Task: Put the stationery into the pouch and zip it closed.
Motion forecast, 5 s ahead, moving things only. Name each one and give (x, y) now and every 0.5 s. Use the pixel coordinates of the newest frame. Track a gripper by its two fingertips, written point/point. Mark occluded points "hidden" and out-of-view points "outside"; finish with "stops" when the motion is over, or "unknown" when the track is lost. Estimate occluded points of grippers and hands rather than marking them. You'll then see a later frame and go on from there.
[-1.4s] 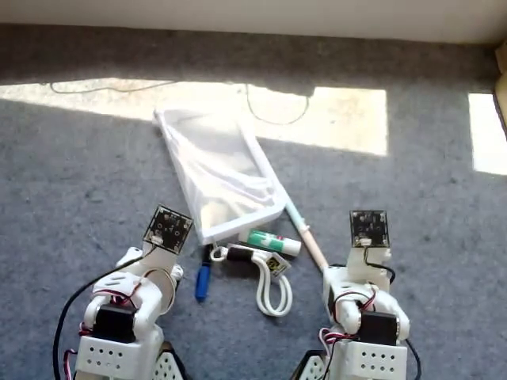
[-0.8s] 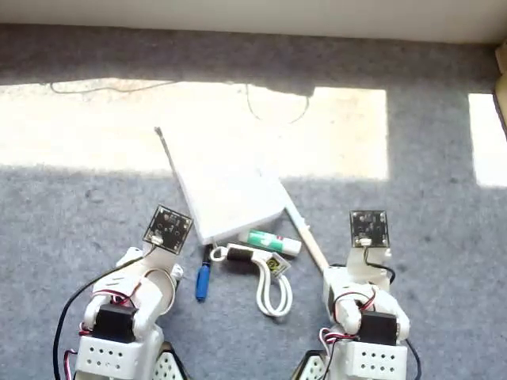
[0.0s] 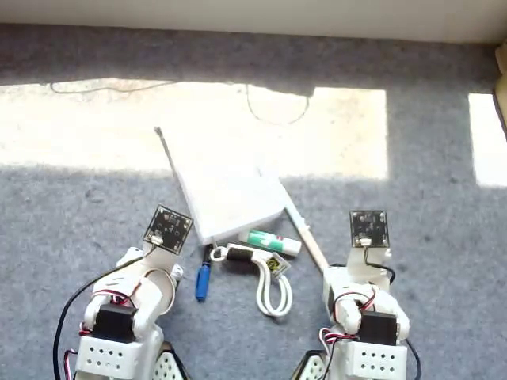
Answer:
left gripper: (157, 260)/(163, 262) (157, 260)/(163, 262) (157, 260)/(163, 262) (157, 260)/(163, 262) (157, 260)/(163, 262) (157, 260)/(163, 262) (157, 260)/(163, 262) (157, 260)/(163, 262) (157, 260)/(163, 262) (142, 259)/(148, 261) (123, 259)/(129, 260)
right gripper: (336, 267)/(343, 267) (343, 245)/(349, 245) (352, 226)/(358, 226) (344, 224)/(351, 224) (317, 230)/(324, 228) (284, 238)/(292, 234) (251, 245)/(263, 237) (222, 255)/(245, 237) (216, 258)/(242, 238) (219, 260)/(244, 239) (222, 262)/(247, 240)

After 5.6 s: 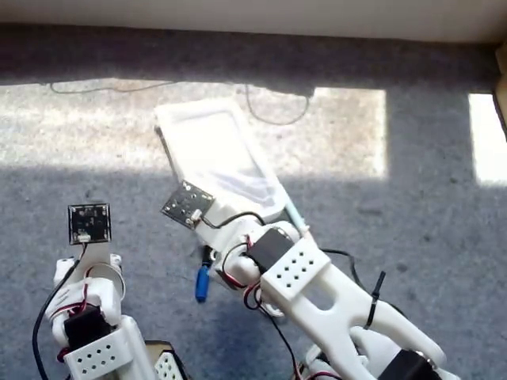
clear zipper pouch: (220, 169) (220, 169) (220, 169) (220, 169) (220, 169) (219, 168) (217, 165) (219, 158) (220, 153) (220, 153) (214, 148)
left gripper: (100, 258)/(106, 258) (100, 258)/(106, 258) (100, 258)/(106, 258) (100, 258)/(106, 258) (100, 258)/(106, 258) (99, 257)/(106, 257) (98, 254)/(105, 254) (120, 235)/(152, 234) (137, 216)/(190, 216) (155, 206)/(201, 210) (161, 207)/(191, 206)
right gripper: (226, 265)/(250, 241) (227, 267)/(248, 243) (224, 262)/(245, 239) (221, 264)/(242, 242) (222, 261)/(233, 248) (218, 252)/(226, 243) (209, 239)/(219, 230) (213, 226)/(223, 217) (215, 215)/(227, 207) (215, 215)/(227, 207) (212, 218)/(223, 210)

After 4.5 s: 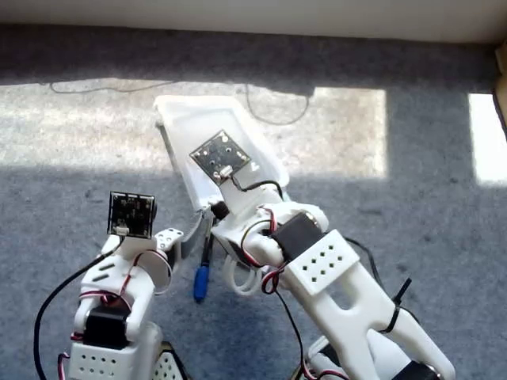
clear zipper pouch: (220, 153) (214, 148) (212, 150) (210, 152) (208, 154) (207, 156) (207, 156) (211, 154) (214, 153) (213, 156) (213, 159)
left gripper: (155, 206)/(201, 210) (161, 207)/(191, 206) (161, 207)/(183, 206) (161, 206)/(175, 205) (161, 205)/(166, 205) (161, 206)/(166, 206) (158, 206)/(167, 205) (147, 201)/(167, 199) (139, 197)/(168, 194) (146, 197)/(166, 196) (154, 198)/(164, 198)
right gripper: (215, 215)/(227, 207) (212, 218)/(223, 210) (230, 213)/(241, 205) (248, 207)/(259, 200) (265, 202)/(276, 195) (276, 198)/(287, 191) (285, 196)/(295, 189) (284, 200)/(295, 194) (284, 204)/(295, 198) stops

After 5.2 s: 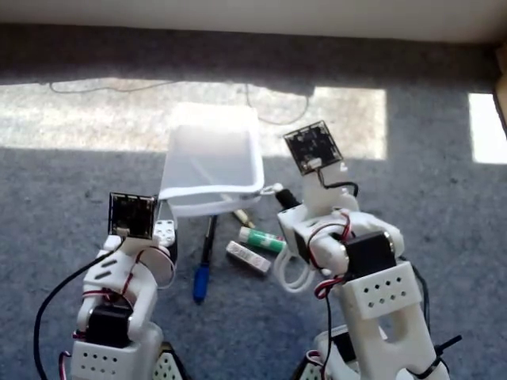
clear zipper pouch: (212, 160) (211, 173) (213, 176) (202, 171) (179, 161) (168, 159) stops
pastel blue and pink pen: (302, 229) (302, 229) (302, 229) (302, 229) (302, 229) (302, 229) (301, 229) (299, 229) (297, 229) (300, 205) (283, 190)
left gripper: (157, 198)/(163, 199) (152, 199)/(159, 201) (152, 191)/(158, 194) (139, 174)/(145, 176) (112, 163)/(119, 163) (102, 163)/(108, 161) (101, 164)/(107, 162) (101, 165)/(108, 164) stops
right gripper: (283, 205)/(295, 199) (285, 216)/(314, 204) (292, 217)/(319, 207) (294, 207)/(322, 198) (285, 202)/(314, 194) (276, 195)/(305, 187) (271, 202)/(296, 193) (275, 207)/(289, 200) (276, 205)/(286, 200) (278, 169)/(288, 165) (264, 154)/(277, 150)

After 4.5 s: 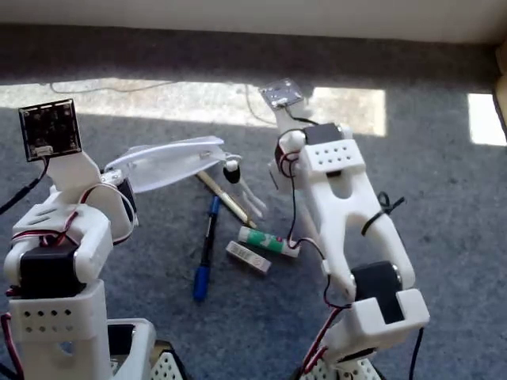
clear zipper pouch: (170, 163) (169, 161) (169, 160) (169, 160) (169, 160) (169, 160) (170, 161) (170, 161) (163, 159) (152, 157) (141, 155)
pastel blue and pink pen: (300, 205) (283, 190) (265, 176) (211, 144) (185, 124) (180, 124) (178, 136) (180, 150) (172, 154) (156, 154) (140, 153)
left gripper: (104, 169)/(110, 168) (103, 168)/(109, 166) (102, 166)/(109, 165) (102, 166)/(109, 165) (102, 166)/(109, 165) (102, 166)/(109, 165) (103, 166)/(109, 165) (104, 166)/(110, 165) (96, 168)/(102, 166) (82, 170)/(88, 167) (68, 172)/(74, 169)
right gripper: (278, 169)/(288, 165) (264, 154)/(277, 150) (250, 139)/(266, 136) (193, 110)/(213, 104) (165, 92)/(186, 84) (160, 95)/(180, 88) (160, 110)/(178, 103) (163, 128)/(182, 120) (180, 145)/(201, 137) (204, 162)/(229, 153) (229, 178)/(257, 169)

